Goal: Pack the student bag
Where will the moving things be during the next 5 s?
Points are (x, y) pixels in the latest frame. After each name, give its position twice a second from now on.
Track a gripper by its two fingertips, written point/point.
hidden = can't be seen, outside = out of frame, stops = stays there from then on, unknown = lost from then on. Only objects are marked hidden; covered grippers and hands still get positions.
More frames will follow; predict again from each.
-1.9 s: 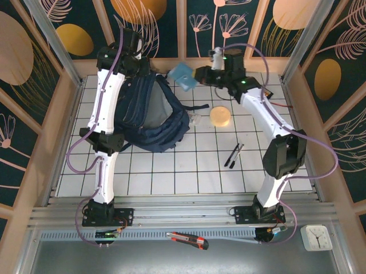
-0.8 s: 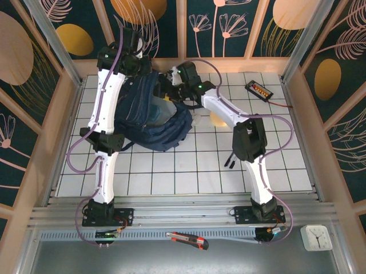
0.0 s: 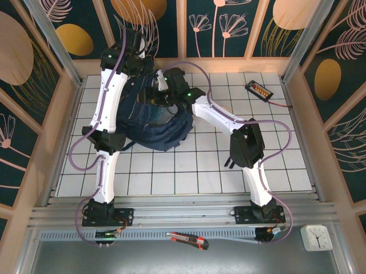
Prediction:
light blue wallet: (150, 112) (152, 111) hidden hidden (158, 110) (157, 111) stops
robot's left gripper: (150, 69)/(150, 69) (132, 63)/(153, 58) (107, 87)/(131, 81) (123, 126)/(131, 108) (134, 115)/(132, 102) (137, 118)/(135, 106) (140, 120)/(138, 106) (140, 128)/(138, 114) (140, 124)/(137, 110) (140, 122)/(137, 108) (141, 117)/(140, 106)
robot's right gripper: (139, 99)/(151, 101) (149, 96)/(151, 96) (157, 93)/(158, 94) (157, 93)/(158, 94) (153, 96)/(155, 97) (153, 97)/(154, 98) (153, 97)/(154, 98) (149, 94)/(150, 95) stops

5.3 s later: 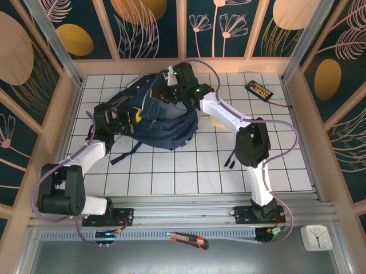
navy blue backpack: (153, 112) (154, 110) (158, 105) stops
robot's left gripper: (140, 112)/(140, 112) (140, 106)/(140, 105) (147, 102)/(147, 101) (146, 102)/(146, 101) (148, 102)/(148, 101) stops
robot's right gripper: (150, 96)/(151, 97) (159, 98)/(177, 100) (155, 124)/(170, 122) (154, 114)/(168, 113) (159, 112)/(170, 113) (164, 111)/(170, 112) (157, 99)/(177, 103) (157, 110)/(170, 111) (159, 112)/(169, 112) (162, 114)/(167, 114) (163, 114)/(165, 114)

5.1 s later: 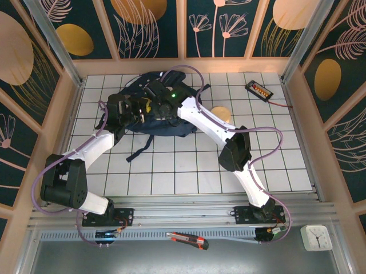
navy blue backpack: (160, 104) (162, 106) (158, 110) stops
robot's left gripper: (149, 103)/(149, 102) (150, 107)/(150, 107) (144, 109)/(144, 108) (144, 109)/(144, 108) (145, 108)/(145, 107) (145, 107)/(146, 107) (145, 107)/(145, 106) (146, 109)/(146, 108) (146, 112)/(146, 111) (146, 113)/(146, 113) (143, 108)/(143, 107)
robot's right gripper: (164, 115)/(165, 115) (172, 116)/(172, 116) (178, 114)/(186, 115) (145, 120)/(163, 120) (153, 119)/(165, 119) (159, 122)/(166, 121) (162, 121)/(162, 121) (164, 123)/(164, 123) (172, 121)/(173, 121) (183, 117)/(183, 117) (178, 120)/(178, 120)

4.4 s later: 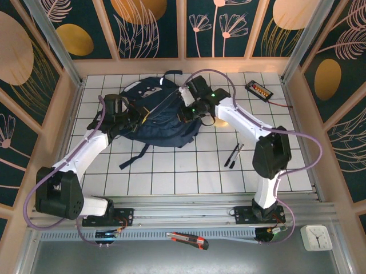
robot's left gripper: (146, 114)/(146, 113) (143, 109)/(144, 109) (138, 101)/(145, 95) (127, 121)/(136, 106) (139, 131)/(138, 118) (141, 130)/(140, 118) (142, 129)/(142, 122) (142, 128)/(142, 128) (140, 126)/(140, 126) (130, 118)/(131, 118) (117, 113)/(128, 99)
robot's right gripper: (182, 118)/(182, 118) (180, 118)/(181, 118) (167, 126)/(167, 126) (162, 128)/(162, 128) (158, 131)/(158, 131) (154, 132)/(155, 131) (153, 132)/(154, 132) (162, 134)/(162, 134) (188, 115)/(188, 115) (177, 125)/(177, 125) (160, 128)/(160, 128)

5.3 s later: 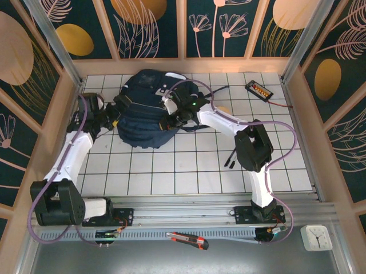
robot's left gripper: (118, 117)/(128, 102) (136, 128)/(140, 113) (138, 122)/(141, 110) (143, 123)/(144, 116) (144, 122)/(144, 122) (146, 124)/(146, 124) (145, 125)/(145, 125) (144, 126)/(144, 125) (134, 119)/(143, 106) (120, 110)/(134, 100) (114, 105)/(130, 97)
robot's right gripper: (162, 127)/(162, 127) (162, 127)/(162, 127) (161, 128)/(161, 127) (160, 128)/(160, 128) (166, 130)/(167, 130) (183, 116)/(183, 116) (185, 108)/(185, 108) (190, 101)/(203, 100) (187, 106)/(195, 95) (174, 119)/(177, 106) (165, 123)/(166, 108)

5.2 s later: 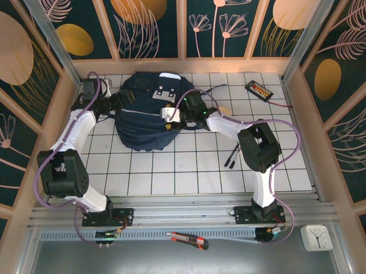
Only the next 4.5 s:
robot's left gripper: (113, 105)/(130, 97) (114, 108)/(130, 101) (114, 108)/(130, 101) (117, 107)/(135, 105) (132, 101)/(144, 115) (144, 106)/(150, 121) (148, 109)/(152, 122) (150, 115)/(152, 124) (151, 121)/(152, 121) (151, 122)/(151, 122)
robot's right gripper: (167, 125)/(166, 111) (166, 125)/(166, 112) (163, 127)/(162, 118) (161, 121)/(161, 121) (164, 113)/(164, 113) (165, 117)/(165, 117) (164, 118)/(163, 118) (163, 120)/(163, 120) (162, 123)/(162, 114) (183, 111)/(184, 100)

